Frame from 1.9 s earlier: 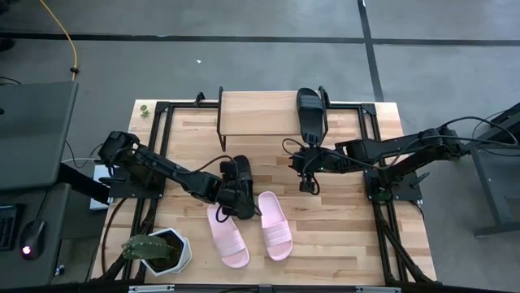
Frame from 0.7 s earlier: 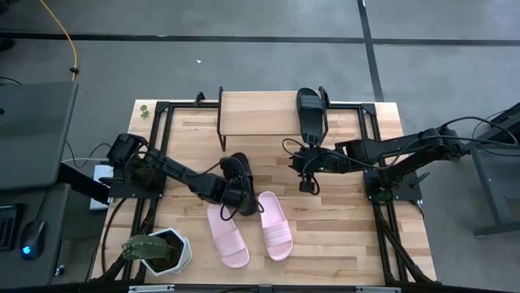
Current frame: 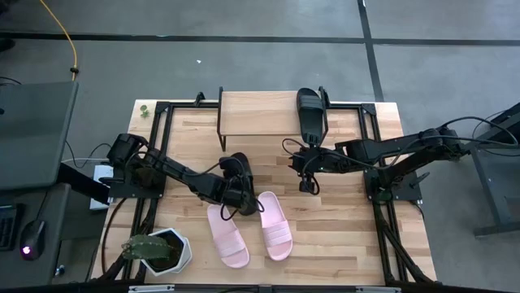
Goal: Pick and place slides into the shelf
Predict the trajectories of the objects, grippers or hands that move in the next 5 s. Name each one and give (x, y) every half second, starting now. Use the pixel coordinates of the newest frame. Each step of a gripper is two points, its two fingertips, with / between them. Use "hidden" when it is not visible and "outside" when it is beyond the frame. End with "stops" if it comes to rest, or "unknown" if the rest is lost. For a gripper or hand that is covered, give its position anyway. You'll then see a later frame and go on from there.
black slide sandal: (243, 184) (243, 184) (245, 184) (249, 181) (250, 173) (250, 152) (252, 142) stops
robot's left gripper: (242, 172)/(242, 176) (242, 174)/(242, 175) (246, 173)/(246, 174) (248, 167)/(248, 167) (248, 158)/(248, 159) (246, 136)/(246, 136) (248, 124)/(248, 124) (249, 122)/(250, 123) stops
robot's right gripper: (289, 165)/(289, 159) (289, 165)/(289, 159) (289, 165)/(289, 159) (289, 165)/(290, 159) (290, 163)/(291, 157) (290, 164)/(291, 158) (292, 166)/(293, 159) (286, 167)/(289, 154) (284, 167)/(287, 153) (273, 172)/(274, 159) (265, 168)/(265, 155)

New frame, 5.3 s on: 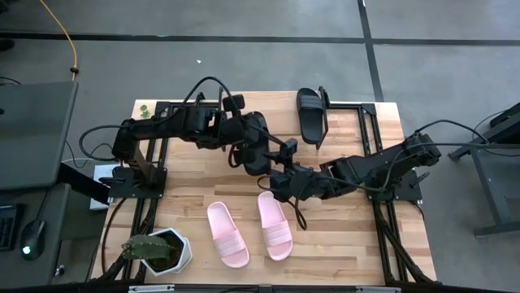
black slide sandal: (256, 143) (257, 144) (258, 144) (261, 141) (270, 133) (276, 124) (277, 114) (278, 106) (280, 97) (285, 91) (287, 92)
robot's left gripper: (254, 125)/(254, 126) (257, 124)/(257, 125) (257, 124)/(257, 125) (255, 117)/(256, 124) (247, 103)/(252, 117) (239, 91)/(245, 106) (236, 93)/(241, 108) stops
robot's right gripper: (263, 167)/(263, 154) (262, 169)/(262, 157) (261, 166)/(261, 164) (263, 164)/(263, 161) (268, 155)/(268, 153) (274, 145)/(274, 143) (273, 136)/(273, 134) (274, 124)/(274, 122) (277, 111)/(277, 109) (288, 97)/(288, 95) (287, 103)/(287, 101)

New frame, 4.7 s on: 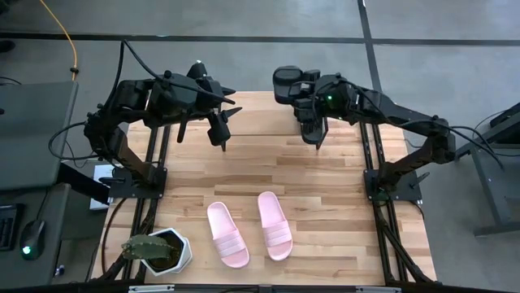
black slide sandal: (288, 90) (286, 94) (284, 101) (285, 106) (285, 110) (286, 115) stops
robot's right gripper: (290, 99)/(290, 97) (286, 107)/(286, 105) (284, 114)/(284, 112) (285, 121)/(285, 119) (285, 127)/(285, 126) (287, 135)/(287, 132) (288, 133)/(288, 129) (290, 134)/(290, 130) (292, 138)/(291, 130) (290, 143)/(289, 132) (294, 146)/(292, 133)

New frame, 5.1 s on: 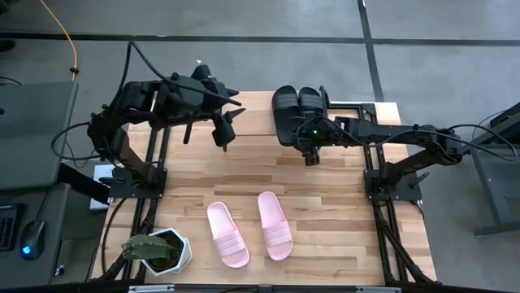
robot's left gripper: (239, 94)/(245, 109) (239, 94)/(245, 109) (239, 94)/(245, 109) (239, 94)/(245, 109) (237, 96)/(243, 110) (235, 97)/(241, 112) (235, 104)/(240, 119) (241, 116)/(245, 130) stops
robot's right gripper: (294, 146)/(293, 132) (293, 151)/(291, 137) (293, 154)/(291, 140) (293, 150)/(292, 136) (291, 156)/(289, 141) (291, 177)/(288, 162) (293, 192)/(289, 176) (293, 208)/(288, 194) (290, 221)/(283, 208) (287, 226)/(280, 213) (286, 231)/(278, 219)

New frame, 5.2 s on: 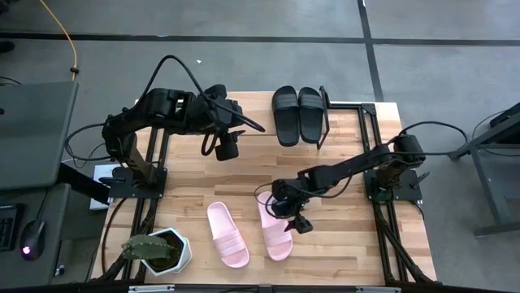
pink slide sandal: (275, 226) (275, 226) (275, 228) (276, 230) (276, 227) (276, 213) (278, 189) (280, 163) (285, 141) (290, 120) (296, 99)
robot's left gripper: (241, 117)/(244, 131) (241, 117)/(244, 131) (241, 117)/(244, 131) (241, 117)/(244, 131) (241, 116)/(244, 131) (239, 113)/(242, 127) (240, 113)/(241, 128) (244, 118)/(244, 132) (247, 116)/(246, 128) (250, 117)/(247, 128) (258, 117)/(254, 126)
robot's right gripper: (285, 231)/(277, 220) (284, 236)/(276, 225) (283, 239)/(276, 231) (279, 235)/(279, 235) (277, 231)/(277, 231) (278, 221)/(278, 221) (282, 203)/(282, 203) (285, 177)/(285, 177) (289, 143)/(289, 143) (298, 115)/(298, 115) (301, 103)/(301, 103)

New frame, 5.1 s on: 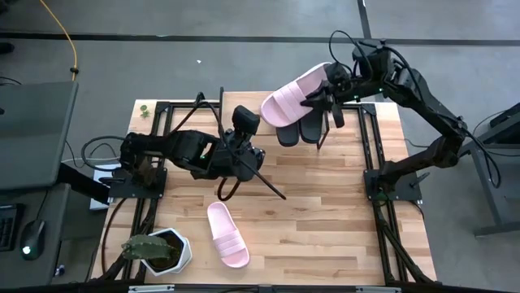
pink slide sandal: (297, 95) (295, 97) (292, 102) (289, 107) (288, 110) (284, 109) (280, 105) (273, 95) (267, 91) (264, 89) (261, 90)
robot's left gripper: (260, 116)/(255, 126) (266, 116)/(261, 126) (269, 117)/(265, 126) (268, 117)/(265, 125) (268, 124)/(268, 125) (268, 123)/(267, 124) (264, 117)/(264, 119) (259, 108)/(259, 109) (256, 104)/(256, 106) (257, 107)/(257, 109) (253, 103)/(253, 104)
robot's right gripper: (301, 103)/(301, 103) (300, 102)/(300, 102) (298, 111)/(298, 111) (293, 115)/(293, 115) (290, 113)/(290, 113) (290, 107)/(290, 104) (295, 91)/(296, 85) (308, 96)/(310, 90) (316, 103)/(319, 97) (315, 107)/(318, 101) (316, 109)/(318, 102)

